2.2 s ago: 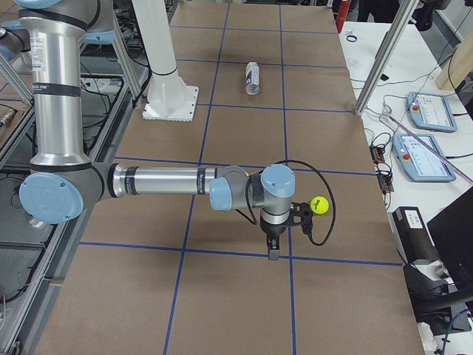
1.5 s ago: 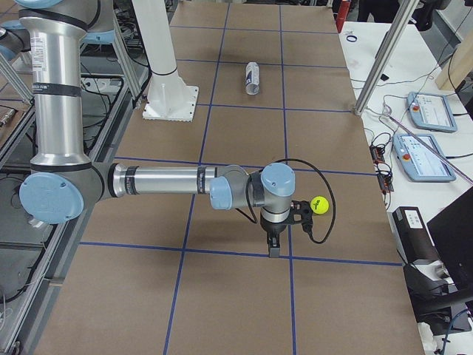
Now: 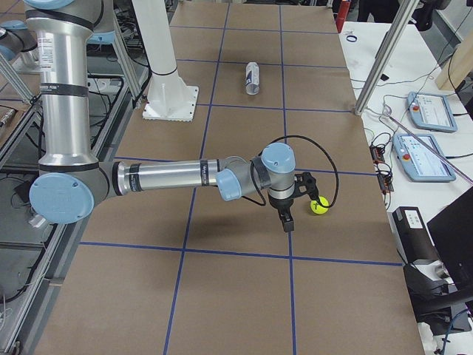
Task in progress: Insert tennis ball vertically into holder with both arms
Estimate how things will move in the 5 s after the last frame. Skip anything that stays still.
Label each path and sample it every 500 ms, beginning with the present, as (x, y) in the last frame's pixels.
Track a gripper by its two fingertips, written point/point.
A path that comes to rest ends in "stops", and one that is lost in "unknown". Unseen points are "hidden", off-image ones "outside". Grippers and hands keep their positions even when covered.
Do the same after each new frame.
robot's left gripper: outside outside outside/(286, 2) (293, 21)/(278, 25) (277, 46)/(261, 47) (270, 59)/(254, 60) (263, 72)/(247, 73) (258, 79)/(243, 80) (259, 84)/(243, 84) (259, 86)/(244, 86) (260, 87)/(245, 88)

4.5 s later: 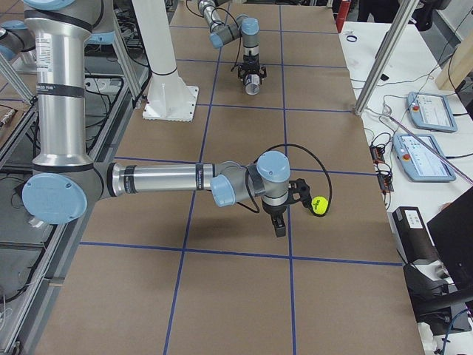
clear tennis ball can: (252, 78) (252, 79) (253, 79) (253, 79) (254, 79) (254, 79) (254, 76) (253, 69) (254, 68) (257, 69) (259, 71)
robot's left gripper: (259, 86)/(244, 86) (260, 87)/(245, 88) (261, 89)/(245, 90) (261, 90)/(246, 91) (261, 92)/(247, 93) (261, 93)/(248, 94) (261, 89)/(248, 90) (260, 78)/(246, 81) (259, 69)/(244, 71) (264, 61)/(249, 62) (273, 60)/(258, 61)

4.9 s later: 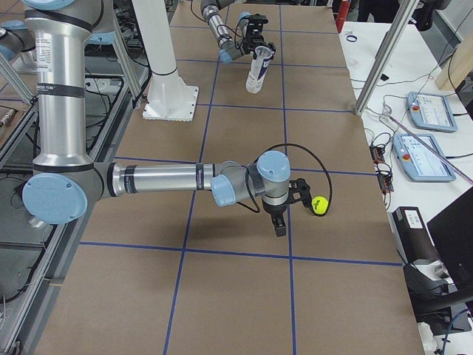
clear tennis ball can: (259, 70) (260, 77) (259, 82) (256, 86) (252, 89) (250, 92) stops
robot's left gripper: (271, 60)/(256, 60) (273, 66)/(258, 66) (271, 73)/(257, 74) (262, 81)/(248, 82) (259, 82)/(245, 83) (261, 81)/(244, 82) (261, 81)/(244, 82) (259, 81)/(242, 82) stops

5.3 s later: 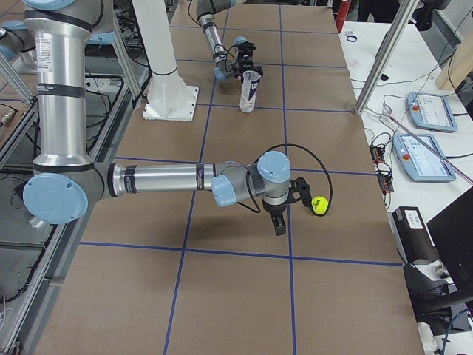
yellow tennis ball: hidden hidden (239, 180) (239, 180) (239, 180) (239, 180) (239, 180) (243, 172) (247, 162) (259, 133) (266, 98)
robot's right gripper: (272, 208)/(279, 231) (272, 192)/(276, 215) (264, 160)/(262, 179) (252, 152)/(250, 168) (245, 162)/(244, 178) (243, 169)/(243, 186) (241, 171)/(241, 188) (239, 172)/(239, 188) (242, 166)/(242, 177) (262, 129)/(262, 141) (268, 86)/(266, 97)

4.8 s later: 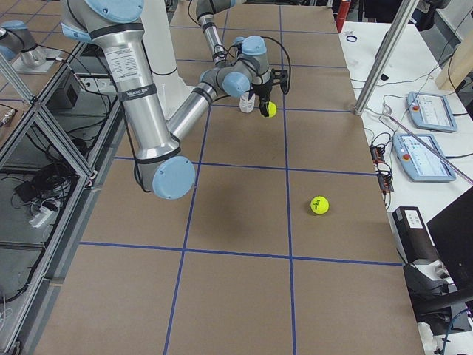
yellow tennis ball: (268, 109) (263, 84) (257, 65) (253, 64) hidden hidden hidden hidden hidden hidden hidden
robot's right gripper: (268, 103)/(267, 115) (264, 72)/(261, 83) (258, 61)/(254, 71) (254, 60)/(250, 69) (253, 61)/(248, 70) (253, 57)/(248, 71) (256, 57)/(250, 71) (276, 79)/(274, 93) (315, 125)/(318, 141) (336, 176)/(343, 195) (335, 186)/(341, 205)

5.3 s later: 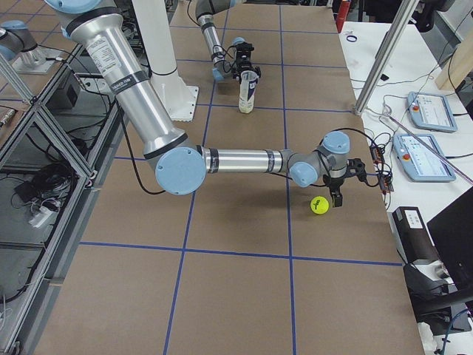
yellow tennis ball with black logo: (319, 205) (320, 200) (322, 195) (323, 190) (315, 156) (293, 113) (272, 86) (257, 75) (246, 68) stops
robot's right gripper: (330, 187)/(336, 206) (322, 193)/(328, 211) (318, 199)/(323, 214) (322, 187)/(325, 200) (317, 152)/(318, 164) (294, 106)/(293, 117) (269, 78)/(266, 88) (253, 66)/(249, 76) (248, 64)/(244, 74) (248, 61)/(244, 70) (250, 61)/(246, 71)

